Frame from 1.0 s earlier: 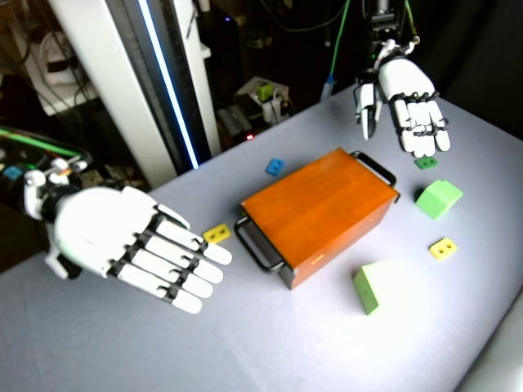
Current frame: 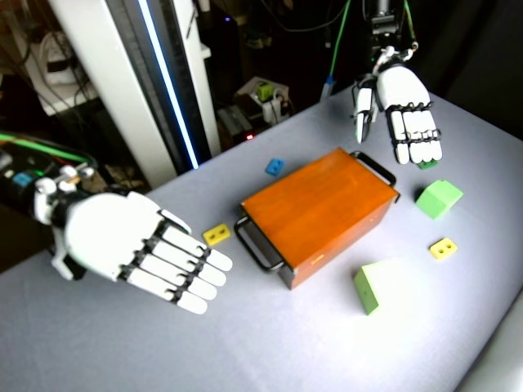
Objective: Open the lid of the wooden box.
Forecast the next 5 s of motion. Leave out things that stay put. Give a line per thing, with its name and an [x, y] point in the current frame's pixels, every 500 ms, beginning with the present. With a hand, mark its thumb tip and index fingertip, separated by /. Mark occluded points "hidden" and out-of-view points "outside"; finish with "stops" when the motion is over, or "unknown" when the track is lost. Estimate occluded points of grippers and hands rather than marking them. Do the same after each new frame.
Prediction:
left white robot hand: [190, 232]/[229, 265] [197, 238]/[239, 269] [203, 237]/[246, 268] [209, 236]/[253, 265] [212, 236]/[257, 267] [212, 236]/[257, 266] [214, 235]/[258, 265] [214, 235]/[258, 265] [211, 235]/[256, 265] [211, 234]/[257, 262] [212, 234]/[261, 257]
right white robot hand: [360, 141]/[403, 162] [355, 145]/[391, 171] [348, 146]/[385, 173] [344, 147]/[380, 176] [342, 149]/[378, 177] [339, 150]/[375, 179] [337, 153]/[372, 179] [338, 153]/[370, 178] [339, 150]/[370, 175] [342, 147]/[375, 168] [348, 143]/[384, 160]

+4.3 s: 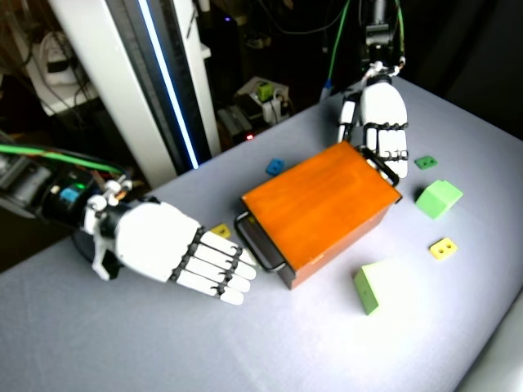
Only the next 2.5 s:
wooden box with black handles: [320, 212] [325, 212] [330, 212] [335, 212] [340, 228] [342, 238]
left white robot hand: [210, 234]/[255, 264] [211, 234]/[260, 259] [213, 234]/[264, 253] [214, 234]/[269, 248] [214, 236]/[275, 253] [214, 238]/[279, 256]
right white robot hand: [340, 148]/[372, 171] [346, 145]/[381, 164] [352, 141]/[389, 156] [358, 138]/[398, 148] [362, 143]/[406, 152] [364, 145]/[411, 155]

